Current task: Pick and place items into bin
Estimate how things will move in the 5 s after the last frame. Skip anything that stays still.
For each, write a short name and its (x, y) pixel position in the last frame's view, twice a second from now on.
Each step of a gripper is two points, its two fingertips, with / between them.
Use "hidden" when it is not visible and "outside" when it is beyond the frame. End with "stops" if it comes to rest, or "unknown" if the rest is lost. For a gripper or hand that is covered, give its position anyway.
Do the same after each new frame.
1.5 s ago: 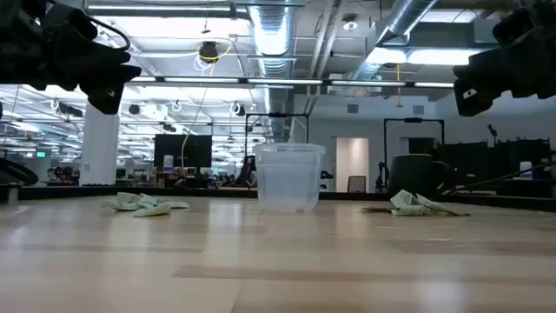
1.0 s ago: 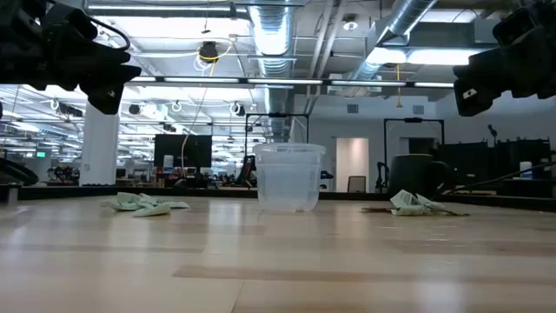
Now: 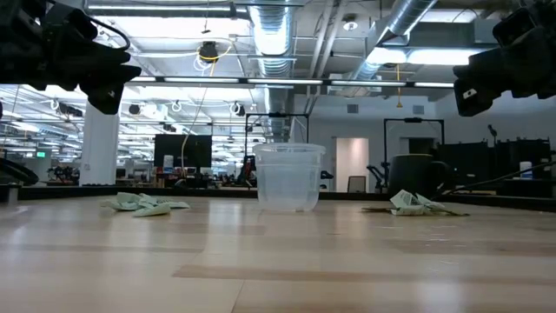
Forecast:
robot's right gripper: (467, 65)/(456, 72) (467, 64)/(456, 72) (467, 65)/(456, 72) (467, 64)/(456, 72) (467, 65)/(456, 72) (467, 65)/(456, 72) (465, 67)/(453, 72) (465, 66)/(453, 71) (464, 23)/(453, 30) (455, 11)/(447, 17) (443, 10)/(438, 16)

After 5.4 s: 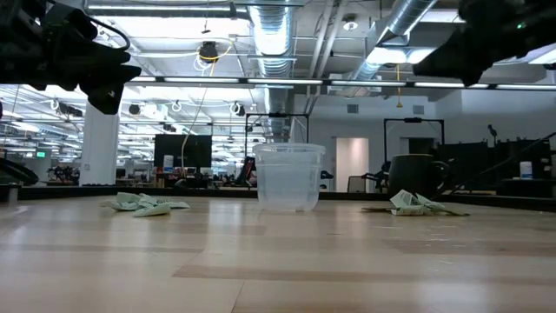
small pale green paper scrap: (432, 204) (432, 204) (432, 204) (432, 204) (432, 204) (432, 204) (433, 205) (426, 200) (408, 187) (370, 150) (334, 113)
robot's right gripper: (413, 71)/(414, 74) (419, 122)/(417, 122) (426, 153)/(422, 152) (430, 171)/(424, 166) (438, 198)/(432, 191) (439, 215)/(432, 206) (439, 214)/(435, 210) (434, 211)/(433, 209) (411, 188)/(411, 188) (370, 148)/(370, 148) (333, 109)/(333, 109)

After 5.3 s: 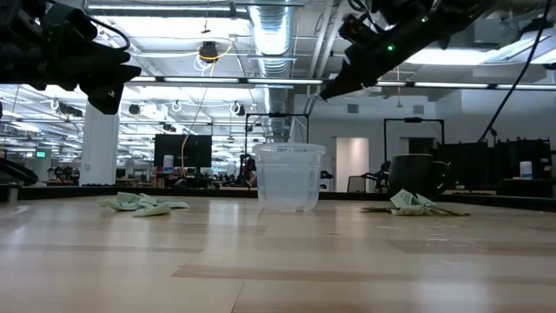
small pale green paper scrap: (321, 97) (300, 105) (285, 132) (286, 164) (287, 203) stops
robot's right gripper: (322, 97)/(322, 97) (296, 104)/(296, 104) (285, 133)/(285, 133) (285, 135)/(285, 135) (286, 135)/(287, 136) (312, 138)/(312, 138) (377, 149)/(376, 150) (437, 176)/(433, 176) (439, 189)/(433, 189) (427, 177)/(422, 177) (436, 201)/(431, 200)

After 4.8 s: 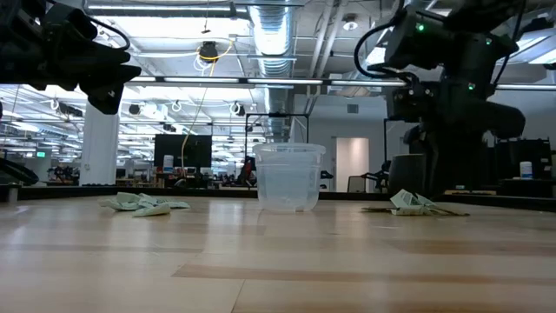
long pale green paper scrap: (440, 207) (441, 210) (448, 211) (450, 210) (448, 206) (424, 187) (371, 148) (317, 109) (300, 95) (299, 97) (293, 108)
robot's right gripper: (435, 194)/(430, 193) (435, 203)/(430, 202) (444, 211)/(439, 210) (449, 219)/(444, 218) (444, 215)/(444, 215) (433, 187)/(433, 187) (369, 144)/(369, 144) (307, 105)/(307, 105) (291, 81)/(291, 81) (294, 90)/(294, 90) (290, 81)/(290, 81)

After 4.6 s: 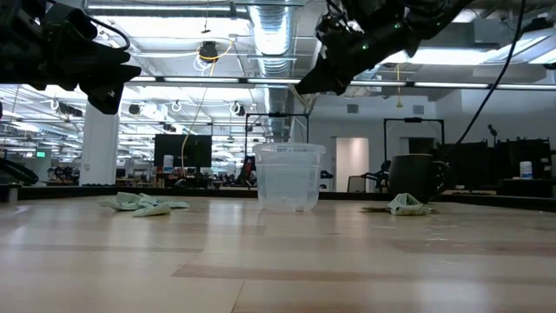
long pale green paper scrap: (300, 97) (291, 110) (282, 123) (285, 149) (287, 190) (288, 198) stops
robot's right gripper: (295, 91)/(295, 91) (289, 78)/(289, 78) (276, 114)/(276, 114) (285, 135)/(285, 135) (284, 136)/(287, 137) (309, 102)/(311, 104) (369, 108)/(367, 110) (395, 141)/(394, 143) (400, 117)/(398, 120) (410, 135)/(409, 137) (417, 164)/(414, 165)

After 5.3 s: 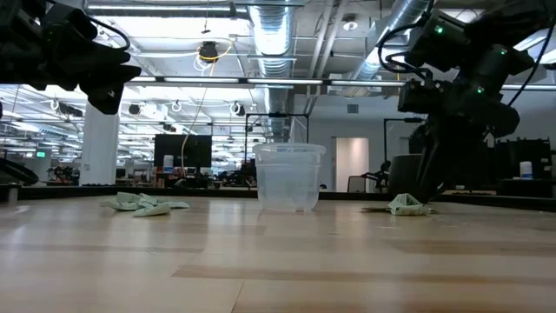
small pale green paper scrap: (425, 210) (425, 210) (424, 209) (423, 209) (404, 182) (352, 103) (328, 99) (312, 117) (296, 134) (292, 173) (292, 199)
robot's right gripper: (426, 182)/(421, 183) (428, 202)/(423, 202) (430, 217)/(425, 215) (426, 216)/(424, 215) (405, 183)/(405, 183) (347, 98)/(347, 98) (321, 68)/(322, 68) (297, 119)/(297, 119) (291, 134)/(292, 134) stops

